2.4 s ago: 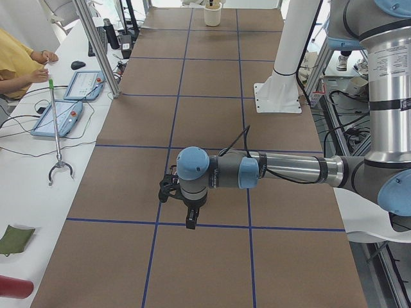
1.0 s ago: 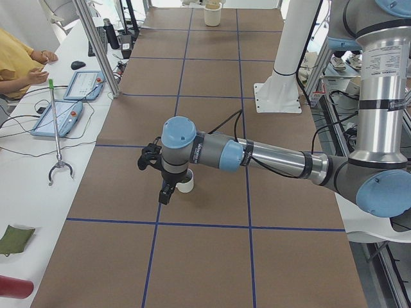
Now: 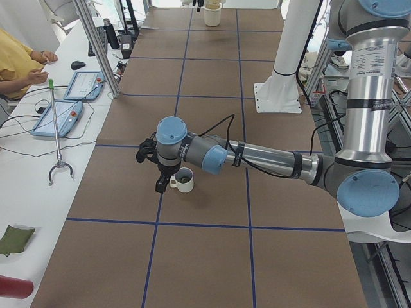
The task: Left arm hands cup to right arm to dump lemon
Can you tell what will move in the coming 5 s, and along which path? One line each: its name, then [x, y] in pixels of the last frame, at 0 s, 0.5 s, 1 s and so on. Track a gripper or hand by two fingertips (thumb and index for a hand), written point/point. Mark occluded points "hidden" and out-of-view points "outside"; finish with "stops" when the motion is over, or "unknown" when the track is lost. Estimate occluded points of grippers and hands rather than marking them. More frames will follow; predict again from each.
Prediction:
white mug: [184, 181] [184, 181] [184, 181] [184, 181] [184, 180] [183, 165] [175, 132] [165, 96] [163, 79] [165, 67] [168, 62]
hand on the right: [49, 62]/[58, 60] [49, 62]/[57, 60] [49, 62]/[57, 60] [49, 62]/[57, 60] [49, 61]/[58, 59] [50, 58]/[58, 59] [44, 62]/[50, 64] [36, 68]/[42, 71] [40, 65]/[44, 66] [47, 59]/[53, 59] [51, 57]/[59, 56]
robot's left gripper: [163, 190]/[173, 171] [173, 188]/[179, 171] [180, 191]/[185, 173] [183, 190]/[186, 175] [185, 184]/[185, 182] [184, 171]/[184, 170] [169, 133]/[169, 132] [164, 98]/[164, 97] [166, 80]/[166, 80] [167, 70]/[167, 69] [172, 62]/[172, 61]
robot's right gripper: [198, 13]/[194, 8] [196, 23]/[193, 18] [194, 25]/[191, 20] [194, 25]/[191, 21] [194, 25]/[191, 21] [191, 25]/[187, 20] [187, 24]/[181, 20] [175, 27]/[169, 20] [179, 46]/[171, 37] [186, 58]/[178, 46] [188, 65]/[180, 52]

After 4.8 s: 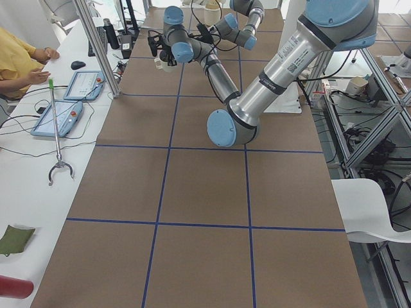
white mug: [167, 63] [170, 61] [173, 59] [175, 58] [178, 57] [181, 55] stops
hand on the left: [42, 68]/[50, 73] [42, 68]/[50, 73] [42, 68]/[50, 73] [42, 68]/[50, 73] [42, 68]/[50, 73] [42, 68]/[49, 73] [42, 68]/[45, 75] [43, 68]/[47, 75] [43, 69]/[48, 75] [39, 64]/[44, 69] [33, 56]/[36, 60]
robot's left gripper: [170, 65]/[169, 64] [174, 61]/[174, 60] [176, 61]/[175, 60] [179, 60]/[179, 59] [184, 57]/[184, 56] [186, 56]/[186, 55] [186, 57]/[186, 56] [186, 57]/[186, 57] [187, 56]/[187, 56] [188, 56]/[187, 55] [187, 59]/[186, 51]

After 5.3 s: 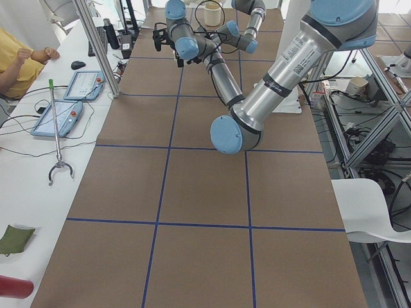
white mug: [183, 53] [179, 42] [175, 30] [175, 20] [182, 10] [189, 1] [199, 2] [209, 2] [211, 3] stops
hand on the left: [29, 51]/[31, 55] [30, 47]/[32, 50] [30, 43]/[32, 46] [29, 41]/[32, 44] [26, 42]/[30, 47] [22, 43]/[28, 49] [20, 41]/[27, 47] stops
hand on the right: [51, 57]/[60, 56] [41, 55]/[44, 56] [32, 53]/[29, 56] [25, 49]/[19, 53] [22, 45]/[16, 45] [19, 40]/[13, 38] [18, 40]/[11, 38] stops
robot's left gripper: [180, 66]/[178, 51] [171, 90]/[173, 74] [163, 128]/[171, 113] [156, 167]/[168, 150] [155, 183]/[167, 165] [157, 186]/[170, 167] [157, 185]/[170, 167] [156, 184]/[169, 165] [155, 182]/[168, 164] stops
robot's right gripper: [187, 64]/[182, 54] [183, 63]/[179, 54] [177, 48]/[174, 39] [182, 28]/[181, 22] [195, 17]/[194, 11] [206, 10]/[205, 7] [214, 7]/[214, 7] [217, 3]/[218, 8] outside/[216, 6] outside/[215, 3] outside/[214, 0]

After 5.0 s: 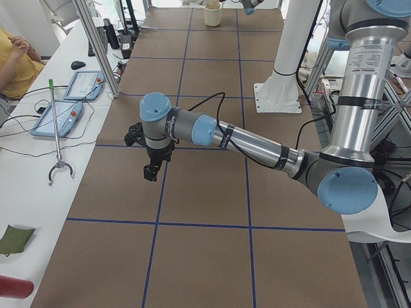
white mug: [213, 3] [213, 3] [213, 3] [213, 3] [213, 3] [213, 3] [213, 3] [213, 3] [211, 2] [209, 1] [201, 1]
hand on the left: [19, 40]/[26, 45] [15, 39]/[24, 43] [12, 38]/[22, 40] [10, 36]/[20, 38] [9, 36]/[19, 38] [8, 35]/[19, 38] [7, 35]/[17, 34] [6, 34]/[14, 30] stops
robot's right gripper: outside outside outside outside outside outside outside outside outside/[210, 0] [211, 4]/outside [207, 5]/outside

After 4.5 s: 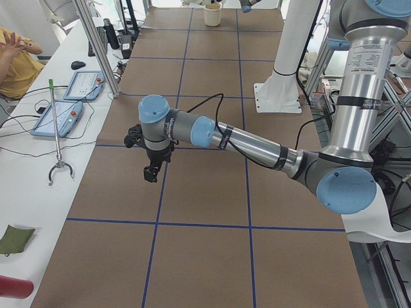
white mug: [209, 1] [201, 1] [193, 2] [183, 8] [176, 22] [168, 37] [167, 45] [167, 52] [168, 58] stops
robot's left gripper: [155, 181]/[167, 163] [154, 178]/[166, 160] [150, 156]/[159, 138] [152, 127]/[159, 111] [157, 98]/[162, 82] [165, 82]/[167, 66] [165, 74]/[165, 58] [165, 70]/[163, 55] [164, 68]/[162, 54] stops
robot's right gripper: [211, 3]/outside [207, 5]/outside [196, 6]/outside [185, 14]/[180, 6] [175, 25]/[170, 18] [171, 47]/[166, 38] [167, 59]/[162, 49] [169, 64]/[165, 53] [171, 67]/[167, 56] stops

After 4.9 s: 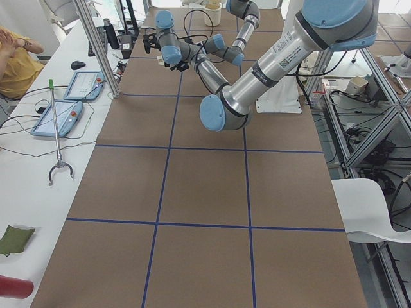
white mug: [168, 60] [168, 60] [168, 60] [168, 60] [168, 60] [168, 60] [167, 60] [166, 60] [161, 67] [159, 80] [162, 102]
hand on the left: [2, 35]/[9, 33] [16, 49]/[21, 51] [29, 63]/[33, 69] [32, 64]/[36, 70] [33, 64]/[37, 70] [34, 64]/[39, 70] [35, 63]/[40, 70] [35, 63]/[39, 69] [35, 63]/[39, 69] [36, 63]/[40, 69] [38, 64]/[43, 68]
hand on the right: [16, 42]/[9, 40] [33, 48]/[32, 46] [49, 54]/[56, 52] outside outside outside outside outside outside outside outside
robot's left gripper: [167, 66]/[165, 54] [168, 67]/[167, 56] [170, 65]/[169, 60] [171, 65]/[171, 60] [171, 64]/[171, 63] [170, 64]/[170, 63] [170, 65]/[170, 64] [169, 65]/[168, 64] [163, 69]/[163, 68] [158, 78]/[158, 78] [159, 92]/[159, 91]
robot's right gripper: [170, 69]/[167, 57] [170, 69]/[166, 57] [170, 68]/[166, 57] [170, 68]/[166, 57] [170, 68]/[166, 57] [171, 67]/[167, 55] [176, 66]/[172, 53] [185, 63]/[180, 51] [186, 56]/[182, 45] [172, 51]/[169, 40] [164, 40]/[163, 31]

